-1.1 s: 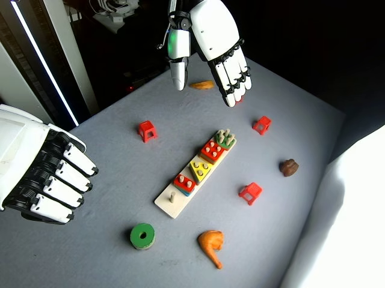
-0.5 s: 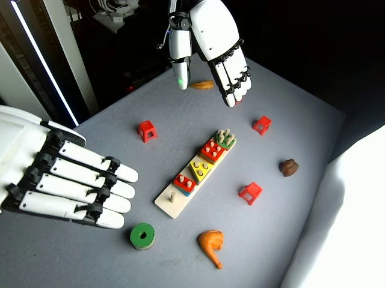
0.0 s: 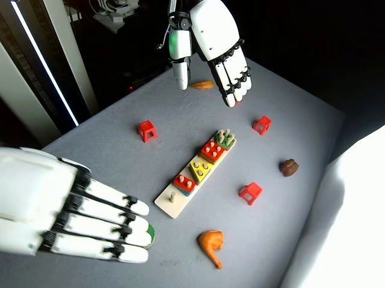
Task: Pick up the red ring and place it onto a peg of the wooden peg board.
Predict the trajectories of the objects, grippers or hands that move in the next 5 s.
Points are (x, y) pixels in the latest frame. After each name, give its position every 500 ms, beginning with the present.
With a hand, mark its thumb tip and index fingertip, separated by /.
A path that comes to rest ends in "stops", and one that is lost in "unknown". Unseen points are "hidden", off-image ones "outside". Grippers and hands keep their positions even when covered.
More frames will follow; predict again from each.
left robot hand: (89, 173)/(147, 210) (113, 214)/(157, 257) (122, 221)/(160, 251) (130, 228)/(163, 245) (137, 230)/(165, 242) (141, 228)/(167, 240) (149, 220)/(173, 231) (152, 210)/(190, 228) (142, 215)/(200, 239) (137, 218)/(185, 237) (131, 222)/(170, 234)

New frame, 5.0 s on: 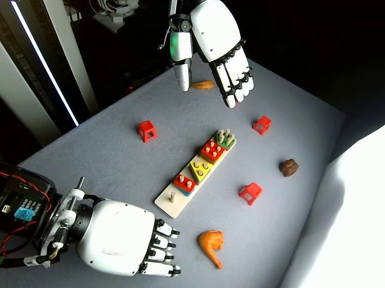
left robot hand: (131, 222)/(170, 234) (132, 230)/(157, 236) (140, 216)/(163, 220) (160, 177)/(183, 180) (162, 174)/(185, 175) (162, 180)/(184, 180) (164, 184)/(186, 184) (165, 189)/(187, 189) (163, 191)/(191, 193) (150, 186)/(190, 193) (134, 180)/(180, 194)

